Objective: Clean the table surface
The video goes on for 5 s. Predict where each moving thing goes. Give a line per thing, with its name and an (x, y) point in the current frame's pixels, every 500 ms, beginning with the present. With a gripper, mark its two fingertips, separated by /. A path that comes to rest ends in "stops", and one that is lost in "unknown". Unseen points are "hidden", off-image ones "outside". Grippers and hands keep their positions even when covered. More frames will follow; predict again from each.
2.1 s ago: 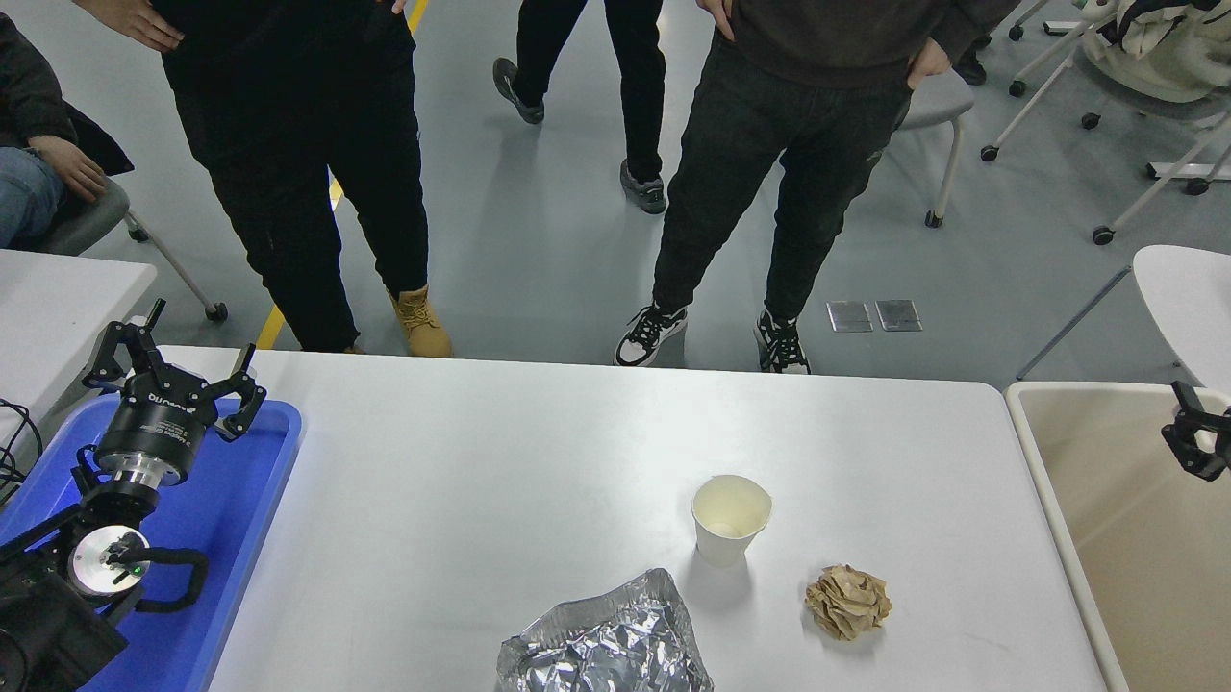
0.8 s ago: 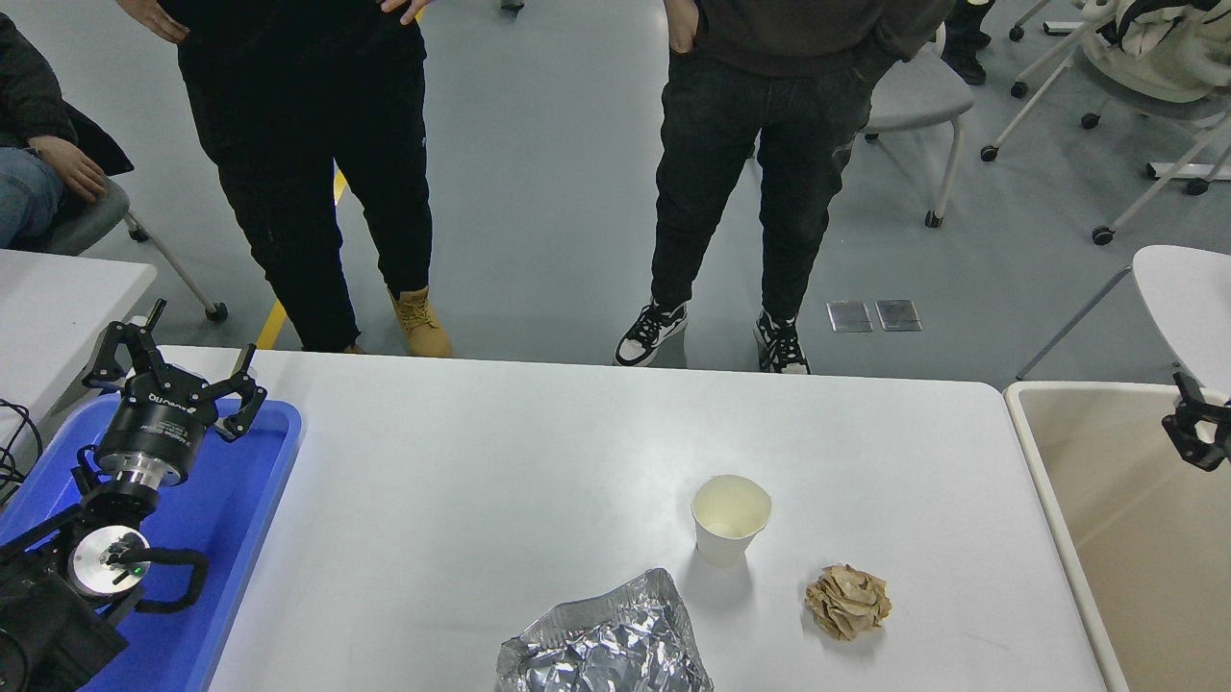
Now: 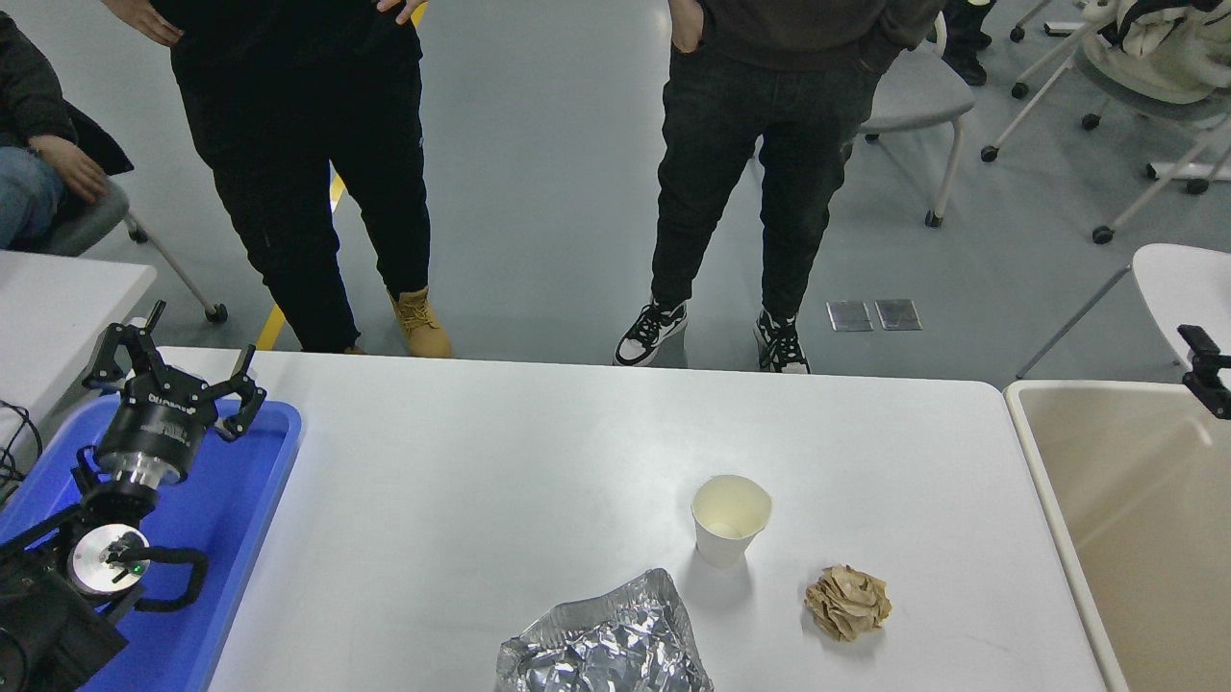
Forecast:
white paper cup: (729, 519) (729, 519) (729, 519) (729, 519) (729, 519) (729, 519) (729, 519) (733, 517) (733, 511) (730, 467) (785, 396)
robot's right gripper: outside/(1185, 318) (1077, 227)/(1094, 289) (883, 289)/(935, 311) (763, 411)/(818, 393) (722, 483)/(772, 449) (726, 499)/(775, 466) (729, 514)/(764, 491) (747, 517)/(747, 517) (745, 517)/(745, 517) (731, 466)/(731, 466) (791, 397)/(791, 397)

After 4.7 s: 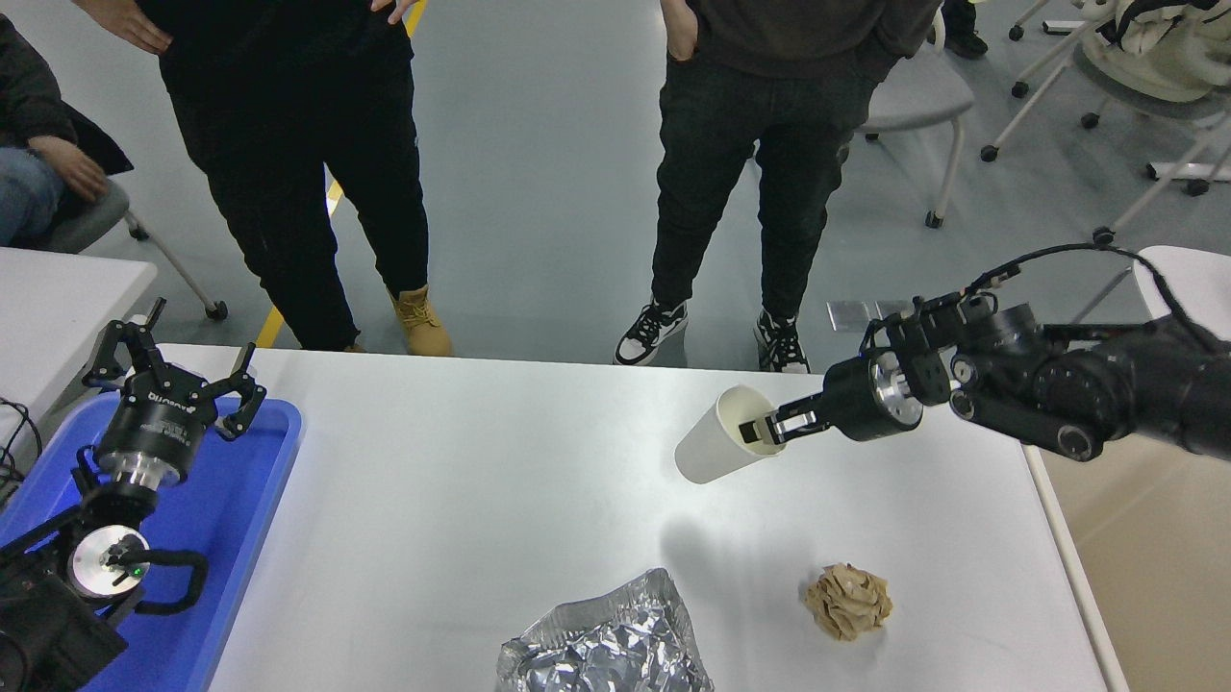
white paper cup: (729, 434) (831, 365) (920, 318) (1068, 314) (1204, 340) hidden hidden (1221, 509) (1196, 532) (1134, 584) hidden
robot's right gripper: (742, 435)/(742, 435) (839, 371)/(839, 371) (927, 325)/(927, 325) (1074, 324)/(1074, 324) outside outside outside outside (1219, 558)/(1219, 558) (1186, 530)/outside (1188, 510)/outside

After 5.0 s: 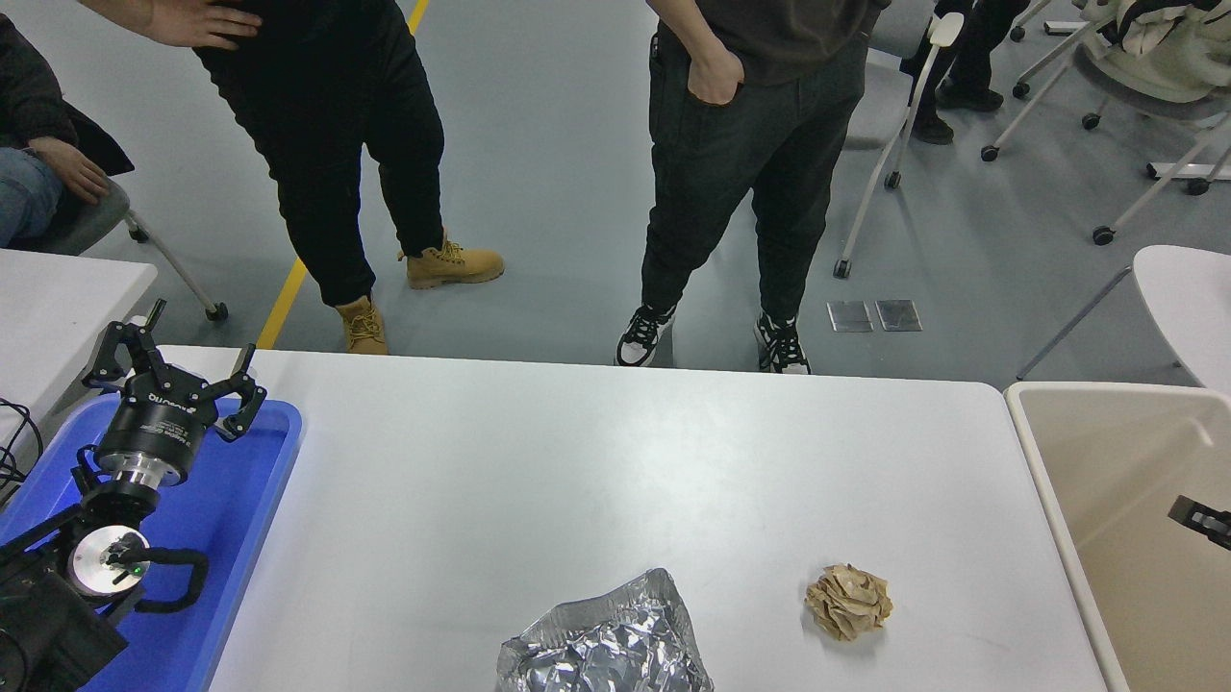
robot's right gripper: (1188, 509)/outside outside outside outside outside (1211, 134)/(1128, 209) (1153, 249)/(1077, 308) (1171, 266)/(1096, 325) (1147, 233)/(1089, 303) (991, 216)/(1013, 275) (887, 294)/(946, 310)

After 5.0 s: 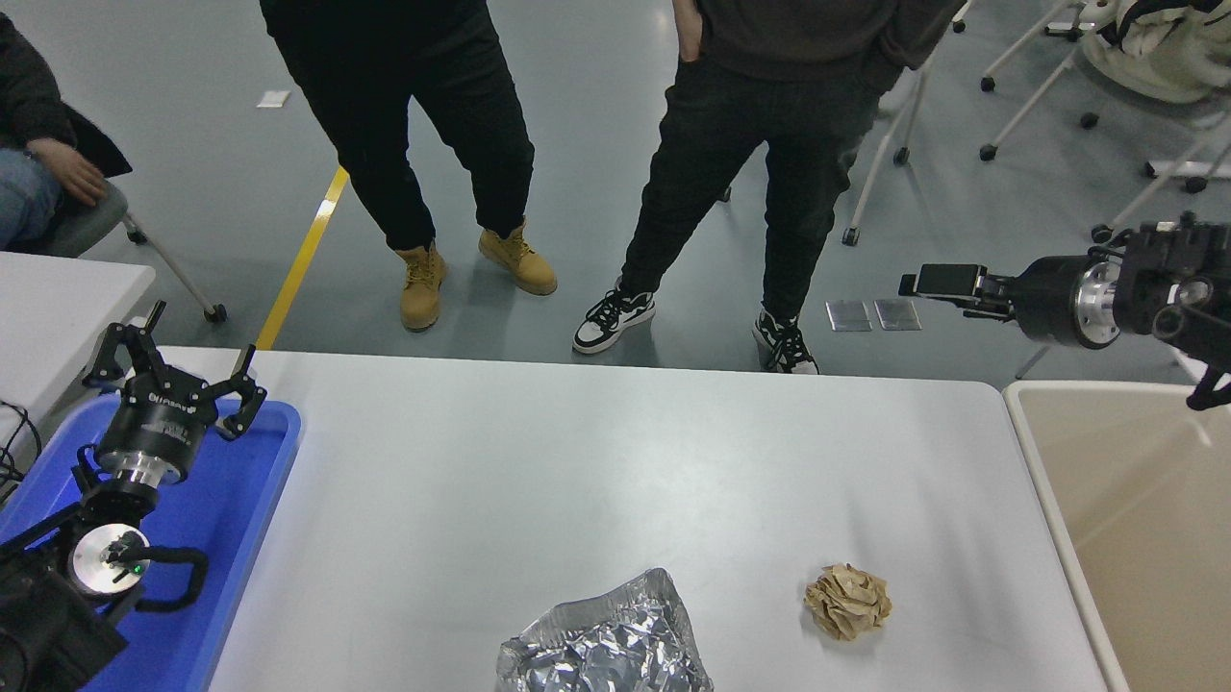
crumpled aluminum foil tray: (608, 648) (608, 648) (608, 648) (608, 648) (608, 648) (608, 648) (612, 648) (644, 655) (644, 636) (673, 555) (708, 474)
robot's right gripper: (884, 296)/(944, 311) (772, 365)/(833, 345) (715, 482)/(770, 447) (675, 575)/(725, 529) (673, 635)/(722, 587) (667, 667)/(716, 622) (695, 651)/(695, 651) (699, 639)/(699, 639) (700, 609)/(700, 609) (713, 537)/(713, 537) (772, 434)/(772, 434)

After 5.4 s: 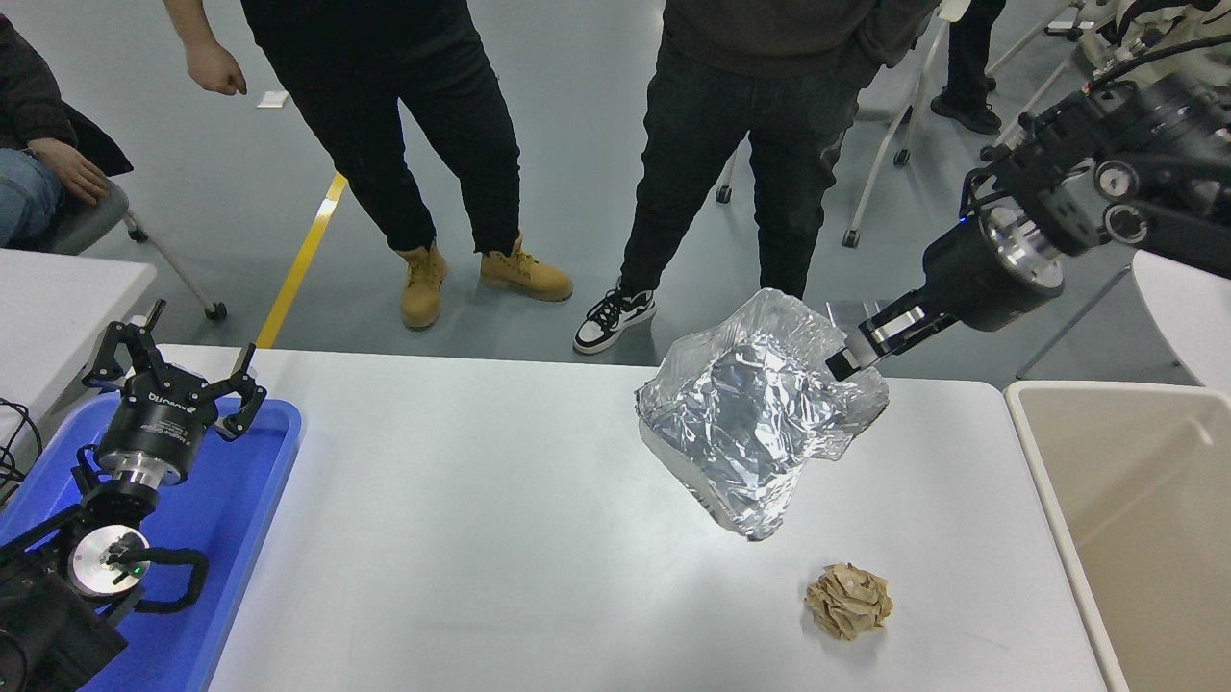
crumpled aluminum foil tray: (758, 409) (840, 344) (1026, 299) (1168, 310) (1225, 340) hidden (1211, 445) (1187, 498) (1167, 540) (1128, 595) hidden
robot's right gripper: (827, 374)/(827, 374) (897, 324)/(897, 324) (1131, 305)/(1131, 305) outside outside outside outside outside outside outside outside

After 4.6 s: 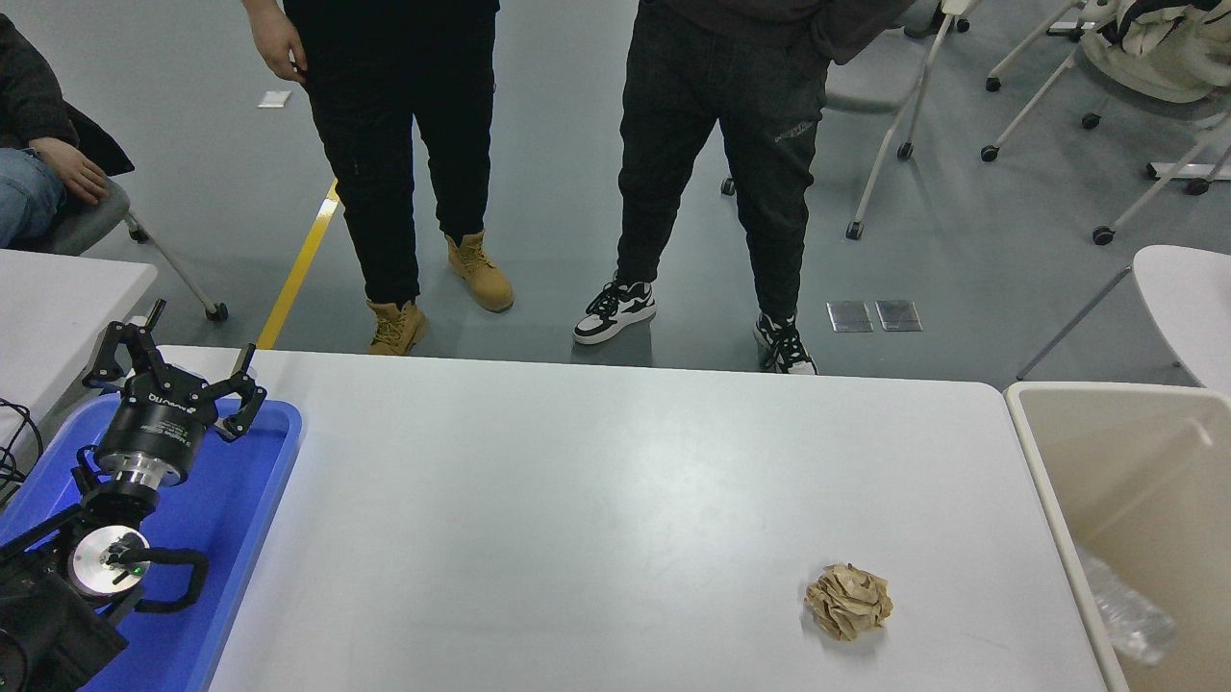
robot's right gripper: outside outside outside outside outside outside/(1153, 203) (1213, 191)/(1121, 248) (1225, 194)/(1134, 253) outside/(1203, 241) (1156, 166)/(1152, 240) (1005, 268)/(1063, 301)

